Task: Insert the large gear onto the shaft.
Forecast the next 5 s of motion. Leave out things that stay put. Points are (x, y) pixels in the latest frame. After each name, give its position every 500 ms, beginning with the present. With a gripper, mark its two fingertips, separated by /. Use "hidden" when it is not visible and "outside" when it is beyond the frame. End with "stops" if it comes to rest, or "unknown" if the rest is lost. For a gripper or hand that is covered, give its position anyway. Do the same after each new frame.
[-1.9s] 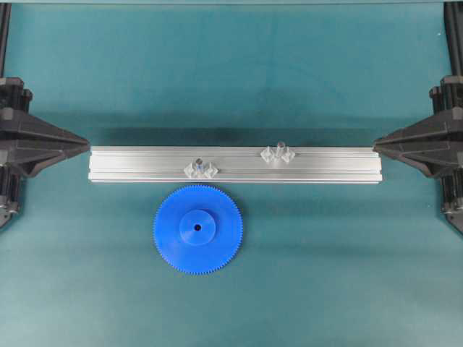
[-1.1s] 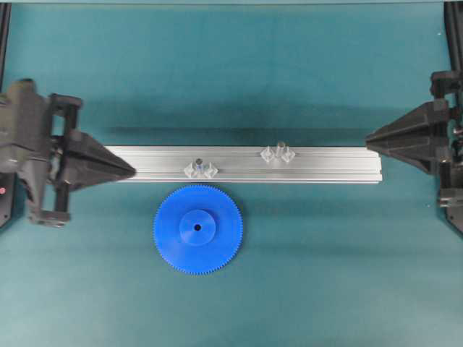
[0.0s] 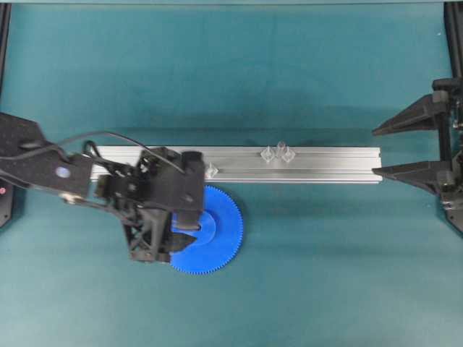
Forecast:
large blue gear: (198, 229) (198, 229) (198, 229) (198, 229) (198, 229) (198, 229) (198, 229) (202, 229) (219, 218) (245, 190) (268, 168)
robot's left gripper: (199, 194)/(193, 244) (203, 203)/(198, 251) (202, 205)/(198, 252) (204, 206)/(200, 252) (206, 207)/(201, 253) (206, 207)/(202, 252) (207, 211)/(202, 250) (210, 209)/(205, 249) (224, 198)/(215, 240) (249, 159)/(241, 202) (280, 141)/(270, 183)
robot's right gripper: (376, 174)/(374, 128) (382, 175)/(380, 130) (389, 176)/(387, 130) (389, 177)/(387, 131) (389, 177)/(387, 132) (389, 178)/(387, 133) (389, 179)/(387, 134) (391, 178)/(389, 133) (391, 178)/(389, 133) (393, 178)/(391, 133) (396, 177)/(394, 132)

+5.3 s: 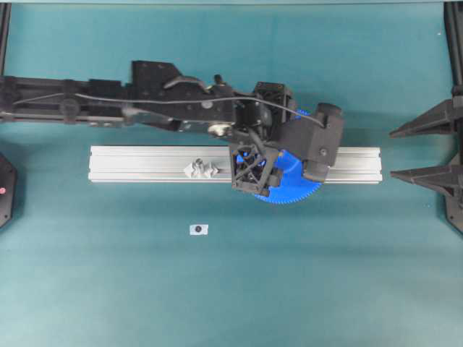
large blue gear: (279, 157) (284, 151) (286, 145) (286, 140) (287, 141) (287, 151) (286, 153) (286, 148) (281, 142) stops
robot's left gripper: (294, 135)/(283, 177) (302, 129)/(290, 170) (303, 118)/(292, 158) (299, 117)/(290, 158) (298, 117)/(292, 160) (292, 134)/(288, 176) (283, 128)/(280, 169) (281, 121)/(278, 163) (278, 116)/(276, 157) (270, 117)/(267, 158) (285, 113)/(283, 155)

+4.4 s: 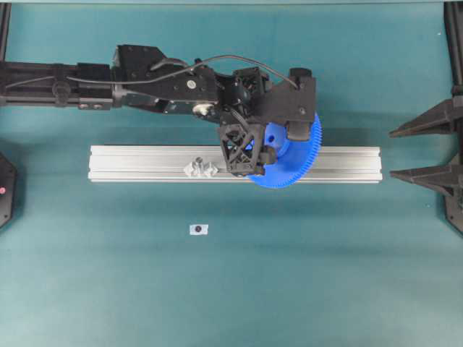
large blue gear: (277, 142) (279, 142) (281, 141) (282, 141) (282, 141) (282, 141) (282, 141) (282, 142) (280, 150) stops
robot's left gripper: (268, 118)/(266, 159) (285, 113)/(283, 155) (288, 112)/(285, 154) (289, 113)/(286, 154) (283, 114)/(279, 156) (281, 114)/(278, 156) (284, 112)/(280, 156) (289, 112)/(284, 157) (286, 120)/(280, 164) (287, 122)/(281, 167) (268, 118)/(262, 164)

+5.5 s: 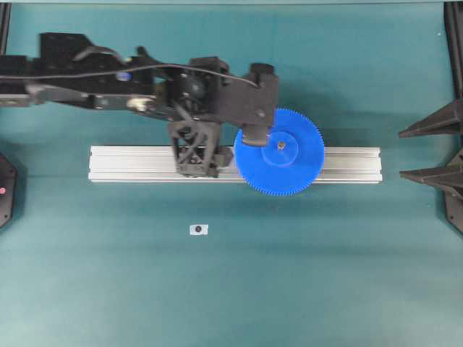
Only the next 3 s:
robot's left gripper: (236, 112)/(231, 160) (202, 103)/(198, 154) (170, 110)/(167, 161) (149, 112)/(146, 166) (138, 126)/(135, 176) (119, 132)/(115, 181) (93, 133)/(89, 180)
robot's right gripper: (404, 177)/(402, 132) (406, 177)/(403, 132) (409, 181)/(408, 139) (410, 178)/(410, 136) (413, 179)/(412, 137) (411, 182)/(411, 142) (414, 182)/(413, 142)

